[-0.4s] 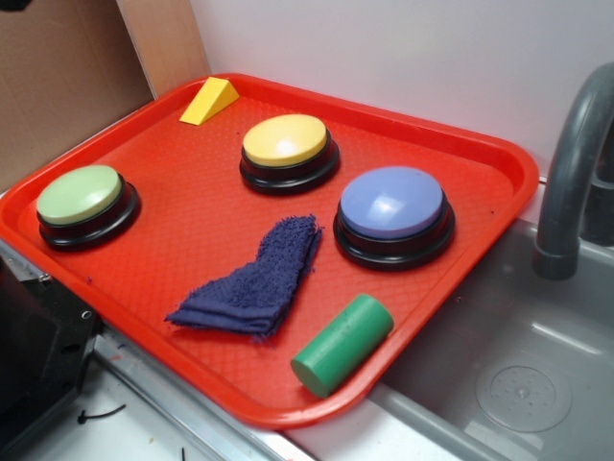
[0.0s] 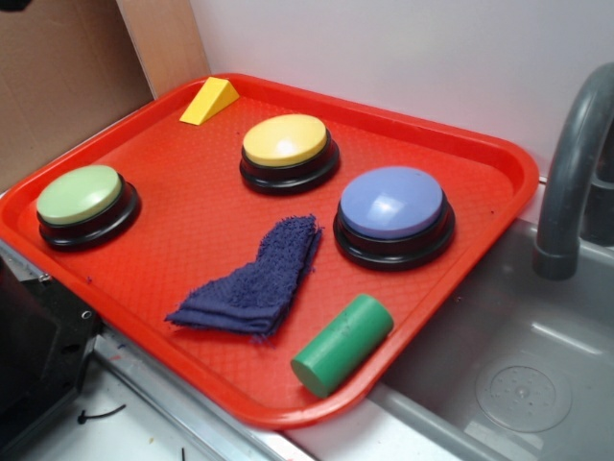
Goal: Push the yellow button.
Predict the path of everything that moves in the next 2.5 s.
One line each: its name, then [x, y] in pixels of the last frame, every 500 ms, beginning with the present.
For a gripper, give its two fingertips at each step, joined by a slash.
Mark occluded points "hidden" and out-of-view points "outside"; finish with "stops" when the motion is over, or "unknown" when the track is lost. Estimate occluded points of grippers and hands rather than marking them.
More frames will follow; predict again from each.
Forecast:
robot's right gripper: outside/[32, 13] [163, 45]/[220, 60] [235, 106]/[286, 121] [257, 140]/[305, 165] [238, 112]/[286, 138] [211, 73]/[262, 97]

